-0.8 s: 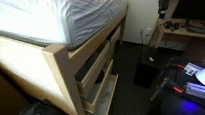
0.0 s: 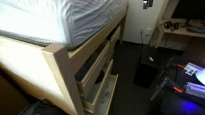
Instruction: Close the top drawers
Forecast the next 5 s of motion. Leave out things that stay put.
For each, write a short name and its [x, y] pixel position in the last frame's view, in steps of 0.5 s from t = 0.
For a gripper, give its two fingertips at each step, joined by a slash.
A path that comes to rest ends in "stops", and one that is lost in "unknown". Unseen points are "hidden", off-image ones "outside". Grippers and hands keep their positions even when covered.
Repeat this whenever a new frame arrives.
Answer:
black two-finger gripper: [145, 9]/[150, 7] [141, 11]/[149, 10] [137, 13]/[145, 13] [131, 14]/[140, 16] [126, 16]/[135, 19] [122, 20]/[131, 22] [121, 27]/[130, 29] [117, 33]/[126, 35] [113, 37]/[121, 40] stops

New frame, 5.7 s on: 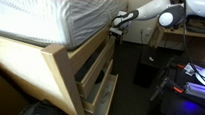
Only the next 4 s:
black two-finger gripper: [109, 38]/[117, 41] [110, 38]/[118, 41] [114, 39]/[122, 40] [117, 41]/[126, 41] [117, 46]/[126, 45] [115, 50]/[124, 49] [109, 51]/[116, 49] [103, 52]/[108, 50] [99, 53]/[103, 50]

